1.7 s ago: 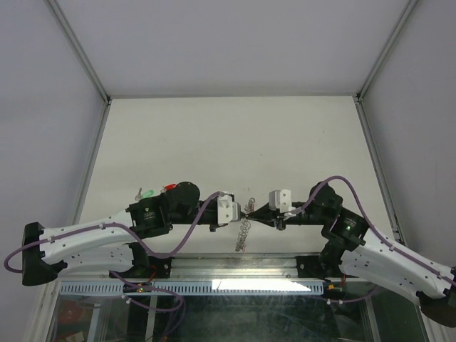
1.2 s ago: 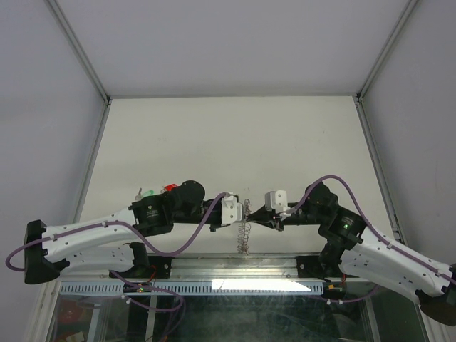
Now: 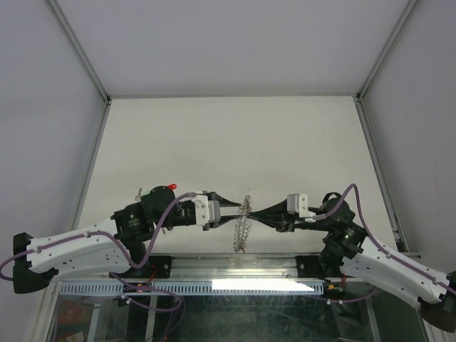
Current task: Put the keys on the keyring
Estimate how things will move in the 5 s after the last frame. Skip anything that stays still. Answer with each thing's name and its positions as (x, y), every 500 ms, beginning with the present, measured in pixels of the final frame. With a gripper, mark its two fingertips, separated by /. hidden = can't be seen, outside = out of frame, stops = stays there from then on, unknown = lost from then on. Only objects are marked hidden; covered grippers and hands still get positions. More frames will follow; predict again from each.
large metal keyring with small wire loops: (242, 224) (243, 223) (244, 225) (243, 224) (242, 225) (244, 225) (245, 224) (245, 223) (247, 222) (250, 217) (251, 208)
robot's left gripper: (241, 206)/(242, 215) (245, 210)/(246, 218) (246, 214)/(246, 219) (246, 217)/(246, 218) (245, 216)/(245, 217) (245, 216)/(245, 217) (245, 216)/(245, 217) (245, 216)/(245, 217) (239, 196)/(242, 213) (218, 178)/(233, 194) (198, 177)/(218, 185)
robot's right gripper: (246, 215)/(246, 215) (246, 214)/(246, 214) (246, 216)/(246, 216) (245, 217)/(245, 217) (246, 217)/(246, 213) (246, 218)/(246, 214) (245, 218)/(245, 215) (245, 217)/(245, 216) (246, 216)/(246, 216) (251, 207)/(251, 207) (253, 199)/(253, 199)

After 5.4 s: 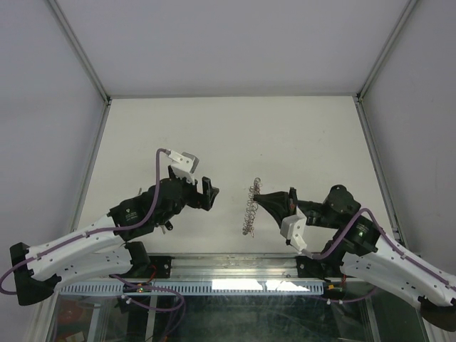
large metal keyring with small wire loops: (252, 207) (249, 203) (245, 206) (245, 209) (244, 212) (243, 213) (242, 208) (245, 214) stops
robot's left gripper: (197, 181)/(218, 190) (200, 180)/(220, 192) (197, 174)/(217, 188) (195, 172)/(215, 188) (211, 169)/(228, 193) (214, 179)/(228, 207) (189, 189)/(213, 192) (161, 216)/(182, 206) (153, 219)/(167, 211) (156, 219)/(168, 214) (158, 220)/(168, 216)
robot's right gripper: (253, 198)/(253, 198) (251, 192)/(251, 192) (247, 195)/(247, 195) (241, 202)/(241, 202) (242, 205)/(242, 205) (244, 204)/(244, 204) (244, 197)/(244, 197) (247, 203)/(247, 203) stops

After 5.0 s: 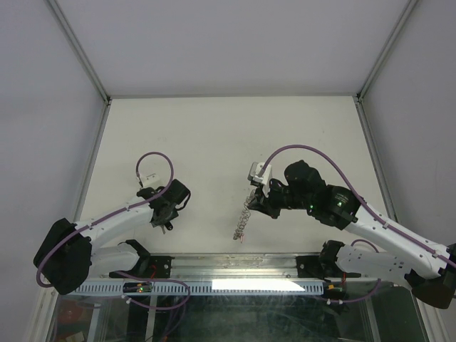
large metal keyring with small wire loops: (244, 214) (244, 214) (246, 214) (257, 203) (286, 189) (281, 197) (261, 206) (254, 212) (252, 218) (249, 224) (247, 226)
key with black tag: (167, 227) (167, 227) (167, 227) hidden (242, 202) stops
robot's left gripper: (158, 220)/(167, 216) (160, 220)/(165, 217) (161, 219)/(164, 217) (201, 198)/(204, 198) (243, 199)/(253, 200) (235, 191)/(252, 196) (215, 178)/(238, 192) (218, 178)/(235, 203) (232, 194)/(237, 225) (240, 210)/(240, 224) (242, 213)/(242, 222)
robot's right gripper: (248, 206)/(248, 206) (248, 207)/(248, 207) (249, 206)/(249, 206) (263, 190)/(263, 190) (292, 174)/(292, 174) (291, 184)/(291, 184) (268, 198)/(268, 198) (254, 215)/(254, 215) (249, 217)/(249, 217) stops

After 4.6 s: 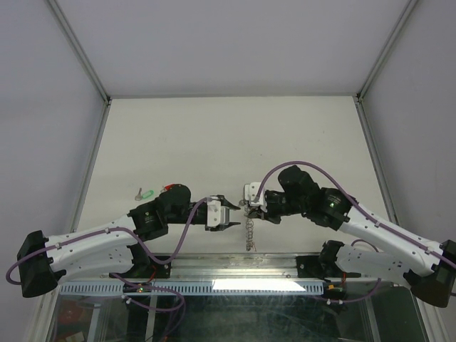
large metal keyring with small wire loops: (249, 225) (246, 226) (244, 225) (242, 226) (240, 227) (240, 227) (238, 226) (235, 224) (232, 222) (229, 221) (227, 222)
robot's left gripper: (241, 210)/(241, 223) (242, 212)/(242, 222) (242, 214)/(242, 220) (242, 215)/(242, 219) (242, 214)/(242, 220) (242, 217)/(242, 218) (241, 214)/(241, 215) (240, 211)/(240, 212) (234, 213)/(234, 214) (226, 213)/(226, 214) (225, 214)/(225, 215)
robot's right gripper: (248, 215)/(248, 215) (246, 215)/(246, 215) (243, 215)/(243, 215) (243, 217)/(243, 217) (242, 219)/(242, 219) (242, 219)/(242, 219) (242, 219)/(242, 215) (246, 205)/(249, 196) (257, 184)/(262, 180) (248, 194)/(253, 192) (245, 204)/(248, 201)

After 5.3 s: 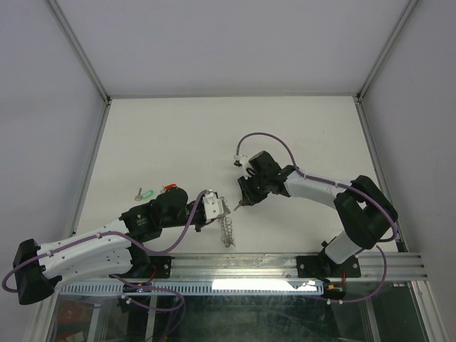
large metal keyring with small wire loops: (226, 222) (226, 222) (226, 222) (226, 218) (225, 212) stops
key with black tag: (242, 202) (242, 202) (242, 203) (248, 197) (246, 207) (239, 205) (234, 206) stops
robot's left gripper: (225, 214)/(225, 215) (225, 214)/(225, 215) (225, 214)/(225, 215) (224, 209)/(224, 210) (223, 203)/(223, 203) stops
robot's right gripper: (243, 203)/(247, 201) (244, 203)/(246, 202) (244, 202)/(244, 202) (250, 193)/(250, 193) (245, 205)/(245, 205) (236, 203)/(236, 203) (229, 202)/(229, 202) stops

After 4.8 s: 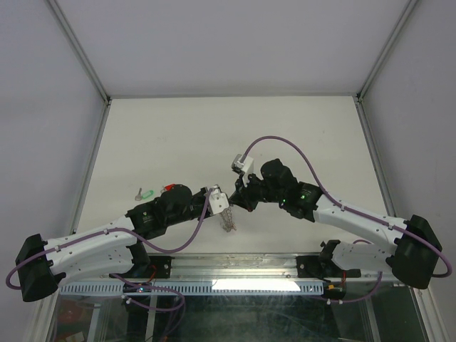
large metal keyring with small wire loops: (225, 209) (225, 209) (226, 210) (228, 211) (236, 212) (239, 220) (239, 221) (240, 221) (241, 221) (244, 220) (247, 221)
key with black tag: (233, 204) (231, 204) (230, 205) (229, 205) hidden (244, 217) (244, 218) hidden (253, 220) (257, 217) (262, 217)
robot's left gripper: (223, 201)/(223, 201) (223, 201)/(223, 201) (223, 201)/(223, 202) (225, 201)/(225, 202) (235, 203)/(235, 204) (239, 211)/(239, 212) (239, 212)/(239, 213) (240, 213)/(240, 214) (241, 213)/(241, 213) (243, 206)/(244, 214) (245, 206)/(245, 213)
robot's right gripper: (228, 199)/(228, 199) (229, 200)/(229, 200) (229, 198)/(230, 197) (237, 196)/(239, 192) (240, 204)/(241, 199) (241, 210)/(241, 205) (242, 214)/(242, 209) (241, 215)/(241, 211) (241, 213)/(241, 213) (246, 210)/(246, 210) (251, 212)/(251, 212)

